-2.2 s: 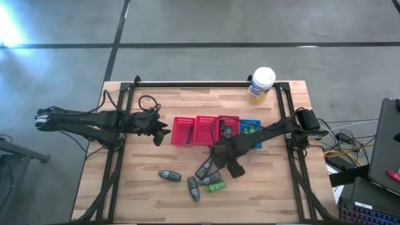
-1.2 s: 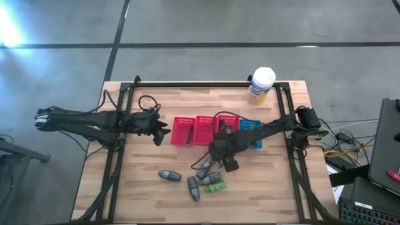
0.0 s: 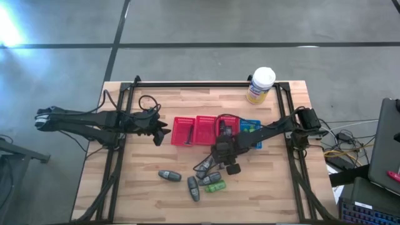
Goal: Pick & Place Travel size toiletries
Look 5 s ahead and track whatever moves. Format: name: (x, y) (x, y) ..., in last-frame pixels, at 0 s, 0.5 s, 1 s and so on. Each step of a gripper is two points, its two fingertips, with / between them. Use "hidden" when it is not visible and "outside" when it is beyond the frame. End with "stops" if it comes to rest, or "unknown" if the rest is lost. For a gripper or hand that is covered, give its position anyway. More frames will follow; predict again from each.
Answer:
dark blue razor: (223, 156) (223, 156) (219, 153) (210, 141) (199, 127) (188, 113) (185, 110) (182, 110) stops
robot's left gripper: (167, 124)/(170, 130) (167, 124)/(170, 130) (167, 124)/(171, 130) (172, 126)/(174, 133) (179, 122)/(179, 129) (179, 113)/(179, 118) (183, 113)/(182, 119) (183, 112)/(182, 118) (184, 114)/(182, 120) stops
robot's right gripper: (223, 162)/(222, 157) (225, 160)/(224, 159) (222, 152)/(222, 151) (211, 149)/(211, 148) (193, 120)/(194, 120) (188, 113)/(188, 112) (184, 112)/(185, 112) (182, 111)/(182, 110) stops

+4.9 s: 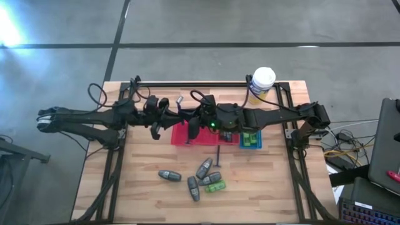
dark blue razor: (180, 109) (181, 107) (182, 122) (185, 129) (184, 131) stops
dark blue razor: (218, 156) (218, 156) (218, 156) (218, 156) (218, 156) (218, 156) (218, 156) (219, 156) (217, 151) (191, 129) (180, 129)
robot's left gripper: (184, 116)/(183, 117) (183, 113)/(184, 113) (181, 126)/(182, 126) (184, 135)/(184, 135) (181, 132)/(184, 133) (184, 122)/(186, 123) (168, 115)/(171, 117) (167, 114)/(170, 117) (167, 113)/(170, 116) (166, 111)/(169, 114) (161, 108)/(162, 111)
robot's right gripper: (179, 111)/(180, 110) (190, 118)/(197, 112) (211, 113)/(223, 108) (212, 115)/(225, 110) (214, 125)/(228, 121) (211, 145)/(224, 142) (213, 159)/(223, 157) (218, 160)/(222, 158) (216, 155)/(217, 155) (190, 135)/(191, 135) (180, 132)/(182, 132)

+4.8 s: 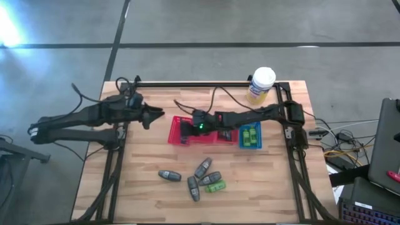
robot's left gripper: (162, 109)/(164, 112) (161, 109)/(163, 112) (157, 120)/(159, 124) (158, 135)/(159, 140) (159, 161)/(158, 167) (166, 166)/(164, 176) (169, 172)/(166, 184) (174, 174)/(171, 186) (168, 167)/(166, 180) stops
robot's right gripper: (182, 131)/(183, 131) (180, 129)/(184, 129) (185, 130)/(193, 127) (208, 131)/(218, 126) (218, 145)/(231, 139) (225, 158)/(238, 151) (241, 162)/(254, 153) (247, 155)/(261, 148) (245, 159)/(258, 152) (237, 160)/(250, 153) (230, 161)/(243, 156)

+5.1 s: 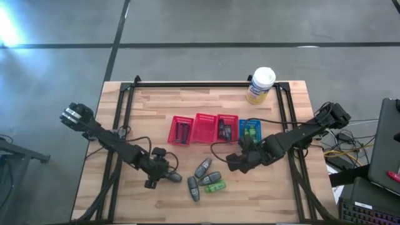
gray roll-on deodorant: (171, 176) (182, 166) (186, 159) (187, 163) (187, 166) (186, 166) hidden hidden hidden hidden hidden
robot's left gripper: (166, 171)/(164, 179) (175, 166)/(174, 172) (177, 156)/(177, 162) (175, 164)/(175, 169) (174, 162)/(179, 169) (182, 161)/(190, 165) (185, 161)/(193, 167) (181, 168)/(190, 173) (184, 168)/(193, 172) (182, 168)/(191, 172) (182, 168)/(188, 172)
robot's right gripper: (230, 161)/(243, 156) (222, 162)/(234, 157) (206, 152)/(216, 148) (205, 153)/(215, 151) (206, 155)/(216, 153) (208, 158)/(218, 155) (212, 165)/(222, 159) (214, 169)/(223, 162) (215, 171)/(224, 164) stops

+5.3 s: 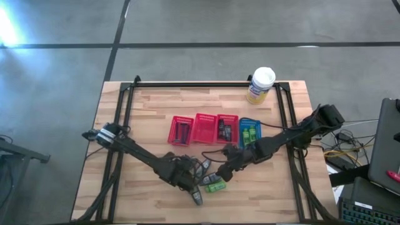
gray roll-on deodorant: hidden (187, 158) (188, 157) (191, 156) (193, 155) (195, 154) (199, 150) (208, 134) hidden hidden (206, 129)
robot's left gripper: (182, 166)/(187, 172) (183, 162)/(187, 169) (182, 157)/(186, 164) (186, 155)/(190, 162) (192, 152)/(196, 160) (193, 152)/(196, 160) (189, 150)/(194, 162) (169, 146)/(177, 157) (157, 140)/(166, 148) (153, 136)/(161, 144) (154, 134)/(162, 142)
robot's right gripper: (216, 174)/(223, 166) (212, 165)/(218, 159) (201, 153)/(206, 149) (198, 154)/(202, 152) (198, 154)/(202, 152) (198, 154)/(201, 152) (198, 153)/(201, 152) (206, 133)/(211, 131) (204, 125)/(211, 121) (200, 126)/(207, 120) (196, 129)/(204, 121)

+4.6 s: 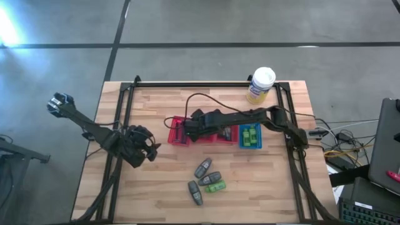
robot's left gripper: (153, 135)/(161, 144) (154, 134)/(162, 142) (155, 135)/(163, 143) (157, 136)/(164, 145) (169, 148)/(173, 158) (180, 171)/(188, 178) (195, 160)/(205, 169) (195, 162)/(203, 171) (197, 163)/(204, 173) (195, 154)/(200, 161) (200, 125)/(207, 126)
robot's right gripper: (200, 126)/(208, 120) (199, 134)/(207, 126) (218, 163)/(218, 153) (219, 173)/(216, 166) (221, 172)/(220, 163) (238, 168)/(240, 159) (241, 168)/(243, 158) (239, 166)/(241, 157) (238, 165)/(240, 155) (238, 162)/(241, 152) (241, 148)/(247, 141)

